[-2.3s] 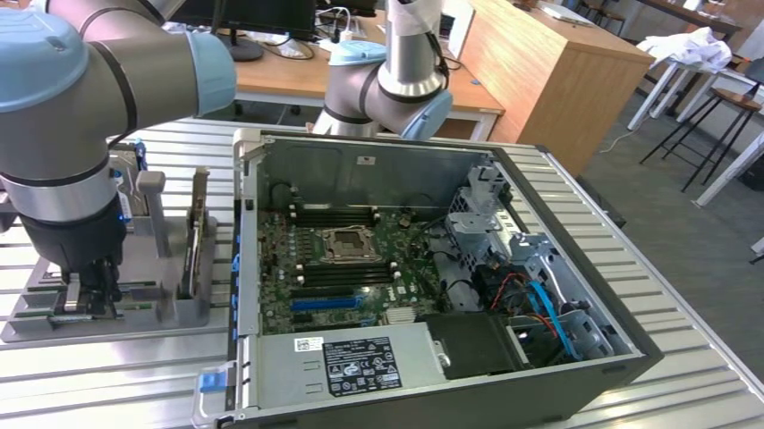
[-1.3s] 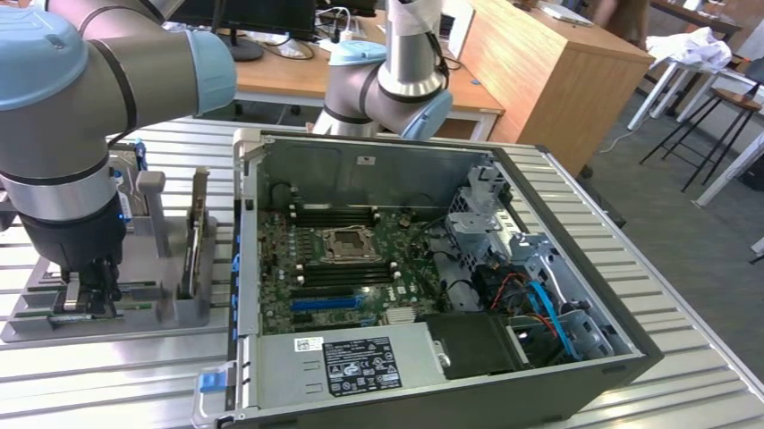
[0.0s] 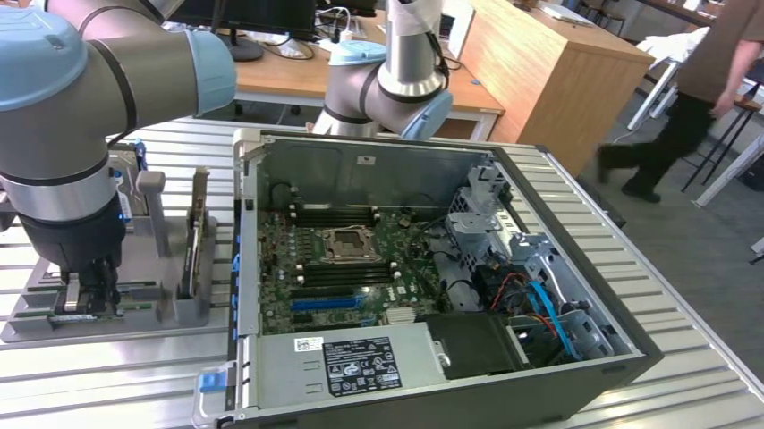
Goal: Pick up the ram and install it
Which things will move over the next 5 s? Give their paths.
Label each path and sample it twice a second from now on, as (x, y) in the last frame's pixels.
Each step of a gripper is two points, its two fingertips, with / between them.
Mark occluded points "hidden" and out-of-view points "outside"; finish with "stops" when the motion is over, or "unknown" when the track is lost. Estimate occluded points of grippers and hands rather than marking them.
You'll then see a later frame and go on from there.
green RAM stick: (84, 312) (84, 312) (84, 312) (83, 312) (83, 311) (83, 310) (83, 309) (82, 308) (79, 303) (77, 297) (74, 291)
gripper: (109, 304)/(106, 313) (109, 304)/(107, 313) (108, 307)/(107, 310) (108, 308)/(108, 309) (108, 308)/(108, 309) (108, 307)/(107, 308) (107, 305)/(107, 306) (106, 302)/(105, 303) (104, 297)/(103, 298) (101, 291)/(101, 292) (99, 284)/(98, 285)

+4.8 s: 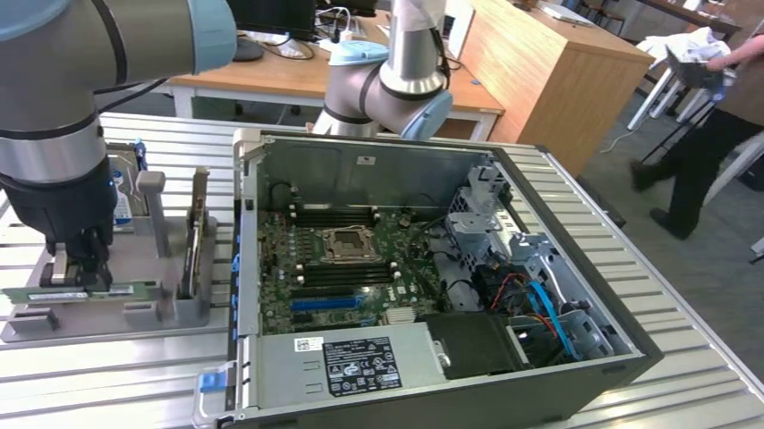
green RAM stick: (75, 293) (71, 287) (68, 281) (65, 274) (61, 265) (58, 257) (56, 251) (53, 243) (49, 234) (46, 226) (42, 218)
gripper: (100, 287)/(99, 288) (97, 280)/(97, 282) (95, 274)/(94, 276) (92, 267)/(92, 268) (89, 258)/(88, 259) (86, 251)/(85, 252) (83, 244)/(82, 245) (80, 236)/(79, 237) (77, 229)/(76, 230) (73, 219)/(73, 220) (70, 210)/(69, 211)

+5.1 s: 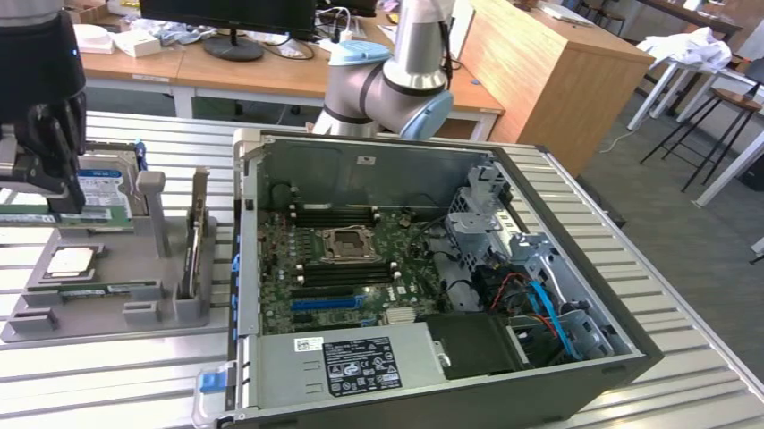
green RAM stick: (42, 217) (39, 208) (35, 198) (32, 190) (30, 183) (29, 180) (27, 177) (26, 174) (25, 171) (32, 171) (40, 171)
gripper: (69, 208)/(68, 209) (66, 199)/(65, 200) (62, 190)/(61, 191) (59, 182)/(58, 183) (56, 174)/(55, 175) (53, 167)/(53, 168) (51, 162)/(50, 163) (51, 162)/(50, 163) (53, 162)/(52, 163) (60, 162)/(59, 163) (69, 163)/(68, 164)

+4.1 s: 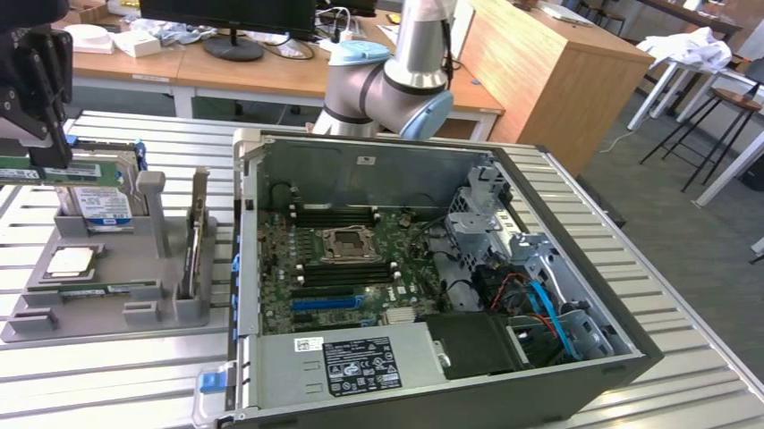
green RAM stick: (25, 170) (33, 171) (41, 171) (49, 171) (57, 172) (70, 172) (82, 172) (94, 173) (109, 173) (127, 173) (146, 174)
gripper: (54, 162)/(53, 163) (61, 162)/(61, 163) (71, 163)/(70, 164) (78, 163)/(78, 164) (88, 163)/(87, 164) (99, 164)/(99, 165) (111, 164)/(111, 165) (125, 165)/(125, 166) (139, 165)/(139, 166) (156, 166)/(155, 167) (174, 167)/(174, 168)

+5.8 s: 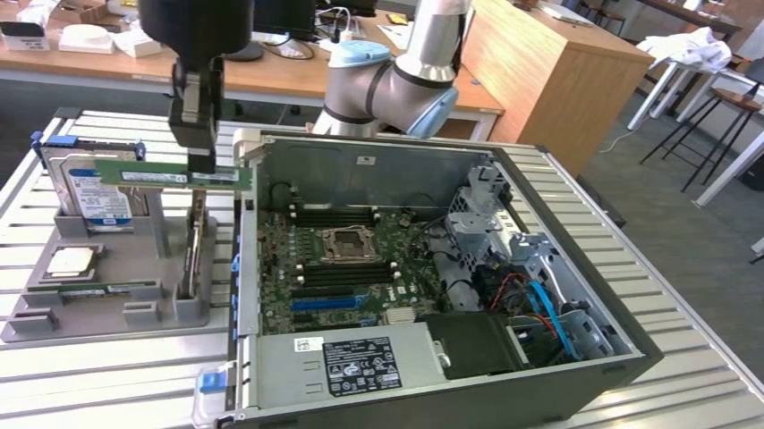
green RAM stick: (173, 175) (191, 176) (209, 177) (227, 177) (241, 178) (252, 179) (264, 179) (275, 180) (286, 180) (296, 181) (307, 182)
gripper: (202, 168)/(201, 169) (217, 169)/(217, 169) (231, 169)/(231, 170) (255, 170)/(255, 171) (266, 171)/(266, 172) (277, 171)/(277, 172) (288, 172)/(288, 173) (300, 172)/(300, 173) (311, 173)/(311, 174) (320, 174)/(320, 175) (330, 174)/(330, 175)

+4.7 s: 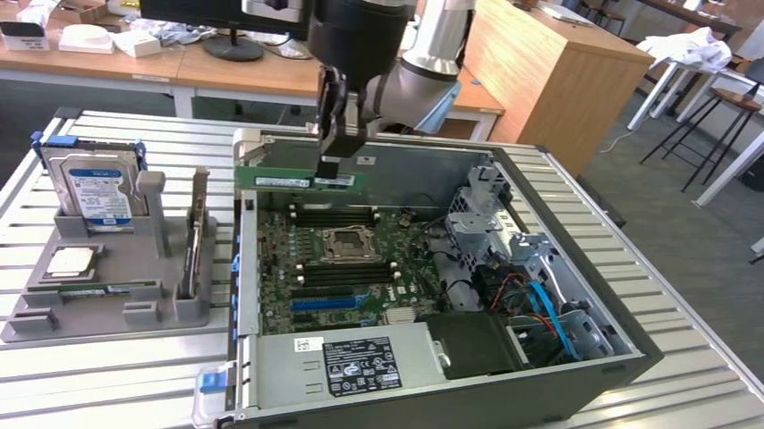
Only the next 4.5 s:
green RAM stick: (300, 181) (312, 182) (323, 183) (334, 183) (344, 183) (354, 184) (364, 185) (372, 185) stops
gripper: (323, 174)/(324, 175) (334, 175)/(334, 175) (346, 175)/(346, 176) (356, 176)/(356, 176) (367, 176)/(367, 177) (377, 177)/(378, 178) (387, 178)/(387, 178) (394, 178)/(394, 179) stops

